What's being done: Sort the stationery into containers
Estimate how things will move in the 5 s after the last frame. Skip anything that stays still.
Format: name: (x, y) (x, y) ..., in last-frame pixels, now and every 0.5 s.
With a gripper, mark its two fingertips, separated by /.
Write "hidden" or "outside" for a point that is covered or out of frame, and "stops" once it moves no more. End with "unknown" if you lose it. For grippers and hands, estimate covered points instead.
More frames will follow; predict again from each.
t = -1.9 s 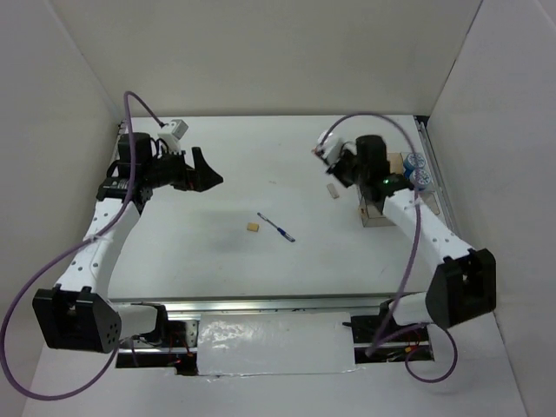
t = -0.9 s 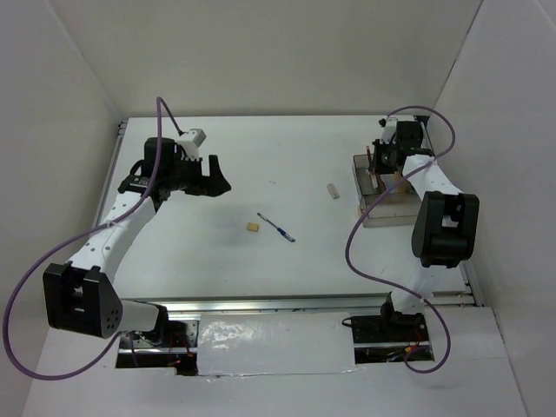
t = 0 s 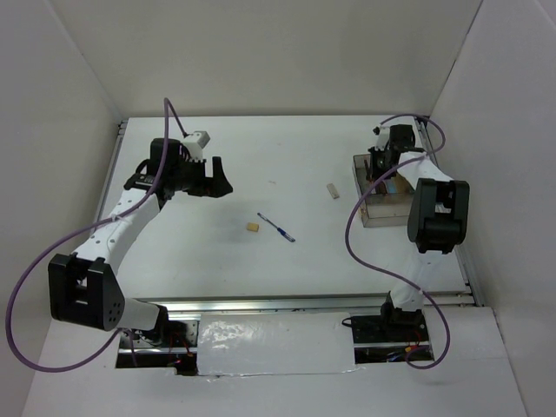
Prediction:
blue pen: (276, 227) (276, 227) (276, 227) (276, 227) (276, 227) (276, 227) (282, 220) (341, 162) (367, 152) (371, 166) (369, 174)
robot's left gripper: (209, 186)/(232, 188) (212, 189)/(234, 194) (246, 201)/(254, 213) (219, 177)/(239, 190) (196, 182)/(218, 190) stops
robot's right gripper: (369, 178)/(369, 178) (362, 175)/(374, 175) (360, 149)/(371, 146) (280, 207)/(286, 202) (269, 219)/(275, 214) (273, 228)/(279, 223) (278, 226)/(279, 226) (336, 150)/(337, 150) (369, 152)/(370, 152) (369, 167)/(370, 167) (370, 175)/(370, 175)

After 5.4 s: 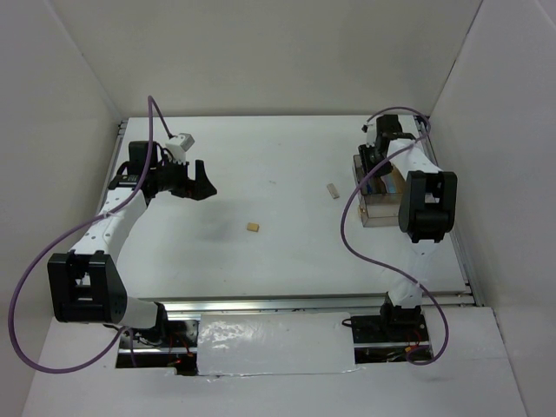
long off-white eraser: (333, 191) (333, 191) (333, 191) (333, 191) (333, 190) (333, 187) (333, 184) (369, 193) (384, 204) (384, 208) hidden
robot's left gripper: (195, 185)/(216, 190) (195, 186)/(216, 192) (194, 185)/(215, 191) (193, 185)/(215, 191) (193, 185)/(215, 191) (194, 187)/(215, 192) (194, 187)/(216, 192) (200, 188)/(221, 194) (199, 188)/(221, 194) (199, 187)/(220, 193) (187, 177)/(206, 178)
robot's right gripper: (365, 178)/(374, 176) (342, 150)/(350, 148) (316, 182)/(330, 178) (323, 187)/(336, 184) (331, 191)/(335, 190) (329, 194)/(337, 191) (328, 197)/(332, 195) (375, 193)/(379, 191) (385, 205)/(390, 203) (369, 200)/(382, 194) (278, 211)/(286, 201)

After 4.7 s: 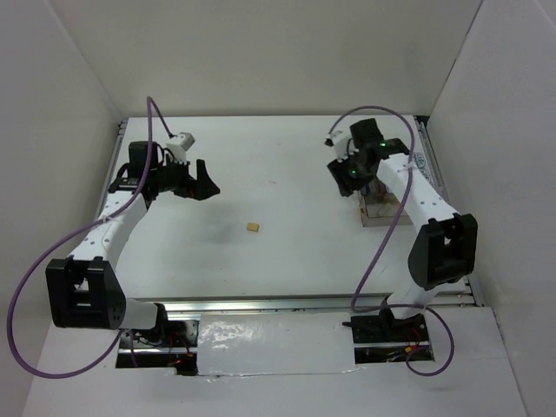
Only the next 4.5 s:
small tan eraser: (253, 227) (253, 227) (253, 227) (253, 227) (254, 226) hidden (388, 198) (397, 207) (394, 217) (394, 217)
robot's left gripper: (198, 184)/(219, 189) (183, 178)/(201, 178) (182, 180)/(199, 179) (183, 182)/(199, 181) (183, 184)/(200, 182) (195, 186)/(214, 189) (201, 185)/(220, 188) (201, 186)/(220, 189) (200, 186)/(219, 189) (185, 183)/(207, 185)
robot's right gripper: (343, 194)/(354, 187) (267, 221)/(274, 210) (247, 233)/(256, 216) (250, 237)/(259, 219) (252, 229)/(254, 225) (320, 186)/(324, 183) (381, 195)/(386, 194) (395, 206)/(401, 204) (388, 208)/(409, 206) (390, 167)/(420, 163)

